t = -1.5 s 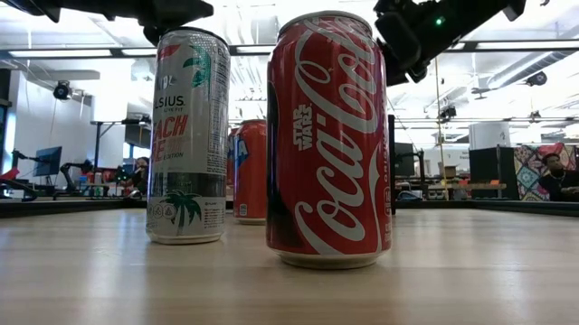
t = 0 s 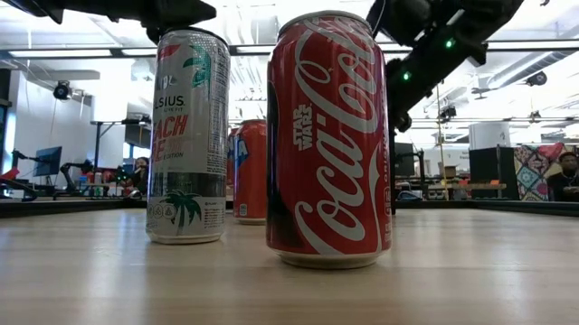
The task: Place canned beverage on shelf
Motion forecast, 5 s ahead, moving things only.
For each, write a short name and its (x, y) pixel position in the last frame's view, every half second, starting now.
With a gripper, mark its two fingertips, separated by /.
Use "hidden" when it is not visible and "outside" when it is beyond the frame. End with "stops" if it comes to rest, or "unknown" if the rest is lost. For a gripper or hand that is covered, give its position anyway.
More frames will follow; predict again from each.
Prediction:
robot's left gripper: (213, 12)/(213, 12) (214, 14)/(214, 14) (214, 17)/(214, 17) (214, 17)/(214, 17) (215, 15)/(215, 15) (215, 13)/(215, 13) (215, 15)/(215, 15) (215, 10)/(215, 10) (215, 6)/(215, 6) (216, 2)/(216, 2) outside
robot's right gripper: (328, 146)/(346, 147) (326, 160)/(341, 157) (312, 108)/(325, 115) (298, 43)/(308, 51) (302, 42)/(312, 45) (320, 71)/(330, 74) (320, 99)/(330, 98) (318, 120)/(328, 118) (316, 131)/(325, 130) stops

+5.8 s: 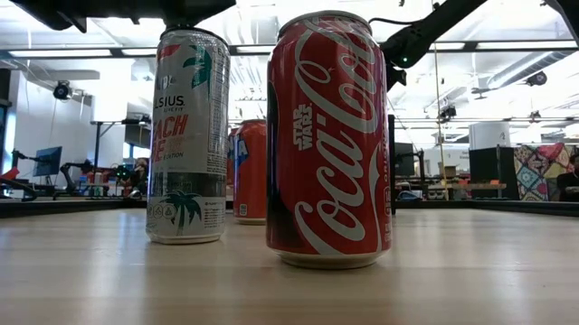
robot's right gripper: (324, 137)/(330, 138) (327, 142)/(333, 143) (325, 142)/(332, 143) (325, 144)/(332, 145) (325, 144)/(333, 145) (320, 141)/(328, 142) (321, 142)/(329, 144) (322, 143)/(329, 145) (323, 144)/(330, 146) (322, 135)/(330, 139) (318, 114)/(330, 119)

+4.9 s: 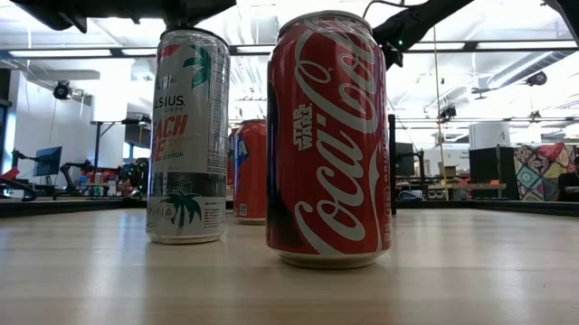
robot's right gripper: (319, 118)/(330, 122) (324, 118)/(327, 120) (332, 129)/(332, 129) (336, 131)/(336, 131) (343, 132)/(343, 132) (344, 118)/(344, 118) (336, 90)/(336, 90) (355, 99)/(355, 99) (350, 118)/(350, 118) (340, 120)/(340, 120) (339, 105)/(339, 105)

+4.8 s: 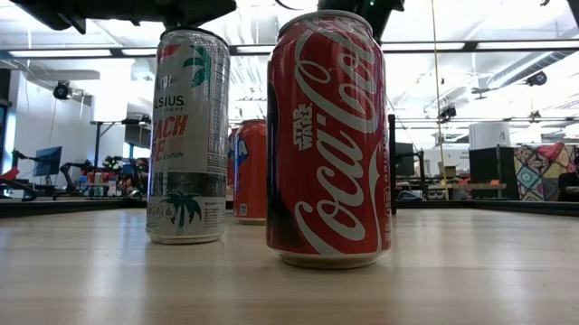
robot's right gripper: (337, 107)/(337, 107) (336, 114)/(336, 114) (336, 131)/(336, 131) (338, 132)/(338, 132) (340, 130)/(340, 130) (334, 110)/(334, 110) (337, 99)/(337, 99) (343, 125)/(343, 125) (346, 128)/(346, 128) (343, 106)/(343, 106) (355, 89)/(355, 89)

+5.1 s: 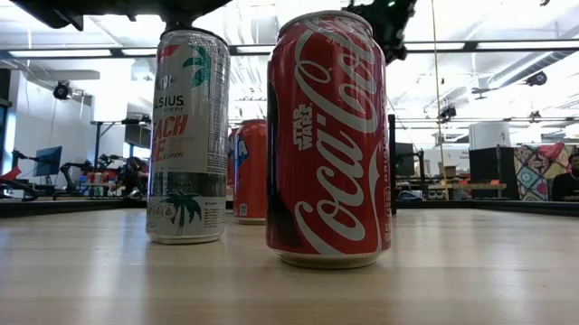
robot's left gripper: outside outside outside outside outside (189, 3)/(189, 3) (193, 17)/(193, 17) (197, 35)/(197, 35) (197, 33)/(197, 33) (197, 32)/(197, 32) (199, 4)/(199, 4)
robot's right gripper: (359, 84)/(359, 84) (371, 96)/(371, 96) (326, 80)/(326, 80) (321, 69)/(321, 69) (325, 83)/(325, 83) (322, 74)/(322, 74) (330, 104)/(330, 104) (332, 120)/(332, 120) (339, 127)/(339, 127) (342, 128)/(342, 128) (328, 88)/(328, 88)

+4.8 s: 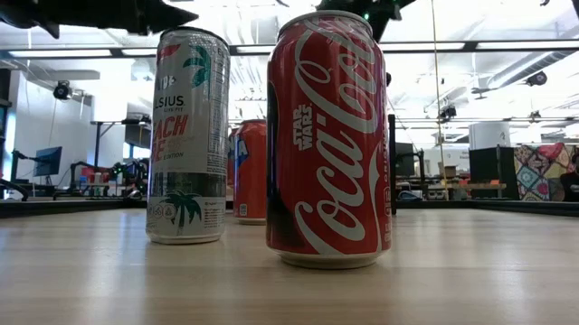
blue and silver slim can: hidden hidden hidden hidden hidden hidden hidden hidden hidden (238, 77) (248, 67)
robot's left gripper: (198, 18)/(198, 18) outside outside (208, 40)/(206, 35) (203, 96)/(201, 88) (205, 122)/(205, 119) (210, 136)/(212, 137) (209, 139)/(211, 141) (212, 88)/(215, 82) (229, 46)/(232, 34) (238, 38)/(241, 25)
robot's right gripper: (335, 107)/(335, 107) (326, 66)/(326, 66) (333, 58)/(333, 58) (334, 72)/(334, 72) (329, 71)/(329, 71) (329, 71)/(329, 71) (326, 77)/(326, 77) (321, 79)/(321, 79) (311, 63)/(311, 63) (280, 45)/(280, 45) (273, 41)/(274, 41)

